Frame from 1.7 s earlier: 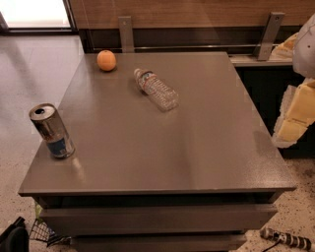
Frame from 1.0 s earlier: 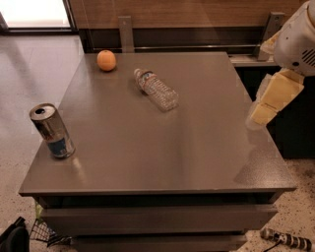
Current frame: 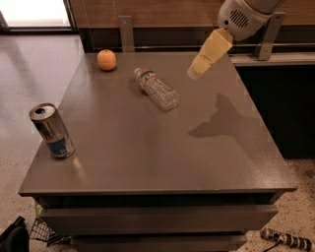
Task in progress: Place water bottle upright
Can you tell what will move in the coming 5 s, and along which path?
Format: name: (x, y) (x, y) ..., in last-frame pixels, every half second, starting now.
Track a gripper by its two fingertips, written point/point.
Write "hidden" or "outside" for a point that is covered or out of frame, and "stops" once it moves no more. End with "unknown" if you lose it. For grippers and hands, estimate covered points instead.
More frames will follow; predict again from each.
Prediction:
robot gripper with yellow fingers: (193, 74)/(225, 32) (175, 60)/(211, 27) (156, 57)/(197, 28) (142, 64)/(188, 35) (139, 78)/(188, 49) (137, 76)/(186, 49) (130, 76)/(181, 53) (129, 79)/(180, 60) (127, 83)/(177, 65) (126, 88)/(174, 70) (128, 93)/(169, 76)

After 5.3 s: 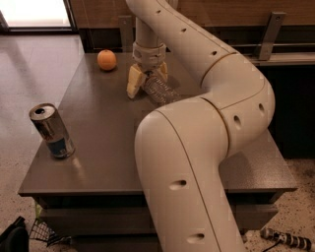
clear plastic water bottle: (157, 90) (156, 89) (154, 88) (159, 81) (164, 75) (173, 61) (178, 49) (178, 42) (176, 39) (166, 40) (158, 44)
robot gripper with yellow fingers: (131, 95)/(165, 80) (135, 93)/(161, 80) (135, 91)/(156, 78) (140, 83)/(160, 70) (144, 75)/(165, 63) (152, 61)/(173, 48) (157, 48)/(175, 35) (157, 43)/(171, 28) (156, 39)/(168, 25) (147, 39)/(160, 23) (141, 41)/(154, 26)

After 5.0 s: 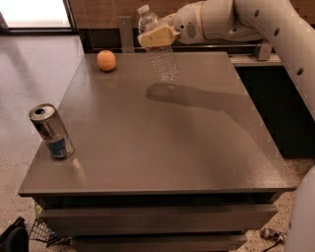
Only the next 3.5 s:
clear plastic water bottle: (158, 44) (151, 46) (149, 48) (150, 55) (151, 60) (153, 62) (156, 64) (155, 64)
robot gripper with yellow fingers: (141, 41)/(154, 26) (135, 42)/(151, 28) (136, 45)/(152, 31) (137, 49)/(155, 36) (138, 55)/(156, 42) (140, 57)/(158, 44) (144, 60)/(162, 48) (143, 60)/(162, 48)

